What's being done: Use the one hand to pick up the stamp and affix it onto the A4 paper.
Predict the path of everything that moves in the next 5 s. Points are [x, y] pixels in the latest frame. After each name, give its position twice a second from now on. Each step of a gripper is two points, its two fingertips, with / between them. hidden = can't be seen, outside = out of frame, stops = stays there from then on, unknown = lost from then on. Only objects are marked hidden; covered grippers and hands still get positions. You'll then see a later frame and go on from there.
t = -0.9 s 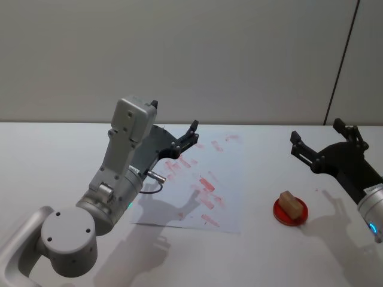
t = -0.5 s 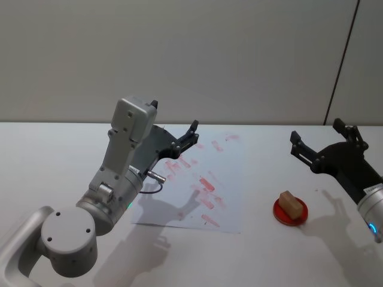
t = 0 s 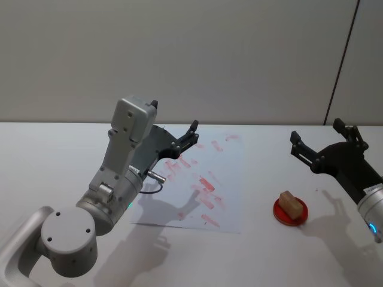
wooden block stamp: [291, 205] [291, 205] [291, 205] [291, 205] [291, 205] [291, 205] [291, 205] [287, 199] [280, 189] [273, 180] [242, 163]
robot's right gripper: [293, 138]/[332, 125] [297, 140]/[336, 128] [303, 159]/[341, 147] [297, 187]/[334, 172] [288, 205]/[323, 190] [281, 214]/[315, 198] [274, 212]/[305, 196] [278, 208]/[294, 198] [282, 205]/[290, 201] [276, 191]/[283, 187] [236, 163]/[243, 159]

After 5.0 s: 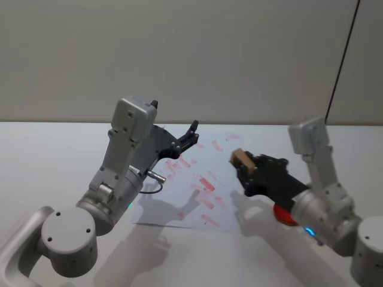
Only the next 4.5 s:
wooden block stamp: [242, 163] [214, 178] [206, 195] [204, 199] [199, 182] [207, 142] [253, 147] [295, 169] [304, 184] [298, 191]
robot's right gripper: [236, 163]/[243, 159] [207, 177]/[214, 173] [198, 196]/[205, 191] [197, 201]/[203, 197] [192, 187]/[199, 182] [194, 136]/[202, 131] [244, 145]/[252, 141] [287, 168]/[296, 165] [296, 183]/[305, 180] [290, 191]/[298, 188]

